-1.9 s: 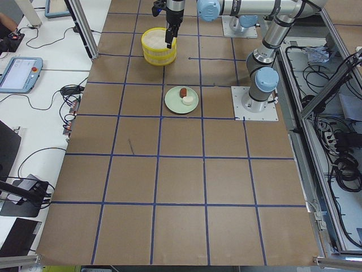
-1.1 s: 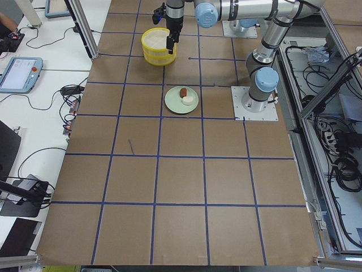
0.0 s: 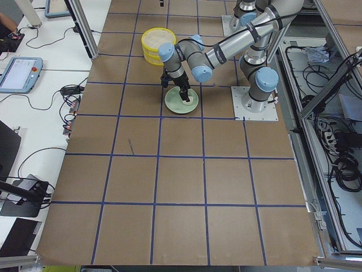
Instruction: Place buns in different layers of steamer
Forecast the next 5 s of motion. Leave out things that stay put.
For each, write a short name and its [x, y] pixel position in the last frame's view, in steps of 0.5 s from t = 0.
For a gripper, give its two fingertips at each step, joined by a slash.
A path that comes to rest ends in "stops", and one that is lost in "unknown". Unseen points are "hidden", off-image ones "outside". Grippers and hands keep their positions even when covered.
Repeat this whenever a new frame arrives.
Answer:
white bun: [188, 100] [188, 100] [188, 100] [184, 95] [176, 84] [168, 72] [162, 60] [158, 48] [153, 51] stops
yellow steamer layer: [159, 42] [159, 42] [159, 41] [158, 37] [158, 27] [158, 17] [159, 13] [160, 13] [160, 13] [159, 19] [157, 28]
robot's left gripper: [189, 102]/[189, 90] [191, 104]/[191, 93] [192, 105]/[192, 94] [192, 106]/[192, 95] [188, 101]/[188, 100] [175, 85]/[175, 84] [162, 52]/[162, 51] [158, 43]/[158, 43] [159, 48]/[159, 44] [153, 53]/[154, 42] [165, 76]/[166, 65]
robot's right gripper: [162, 8]/[164, 2] [158, 27]/[161, 19] [159, 35]/[161, 30] [160, 32]/[161, 32] [160, 20]/[160, 19] [157, 7]/[157, 7] [159, 4]/[159, 4] [160, 6]/[160, 5] [160, 7]/[160, 6] [159, 6]/[159, 5] [159, 15]/[159, 15]

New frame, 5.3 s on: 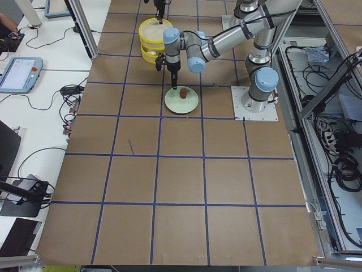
brown bun: [183, 92] [183, 92] [183, 93] [182, 94] [175, 82] [166, 68] [160, 58] [155, 52] [150, 45] stops
yellow steamer layer: [156, 33] [156, 37] [157, 39] stops
robot's left gripper: [175, 89]/[175, 79] [182, 99]/[182, 90] [183, 99]/[183, 91] [182, 96]/[182, 93] [171, 87]/[171, 86] [163, 71]/[163, 70] [158, 53]/[158, 52] [155, 35]/[154, 33] [152, 36]/[150, 31] [152, 43]/[148, 30] [153, 57]/[153, 45]
robot's right gripper: [161, 25]/[161, 24] [162, 31]/[163, 30] [161, 32]/[162, 31] [161, 32]/[162, 31] [162, 32]/[162, 31] [161, 33]/[162, 30] [158, 21]/[160, 17] outside outside stops

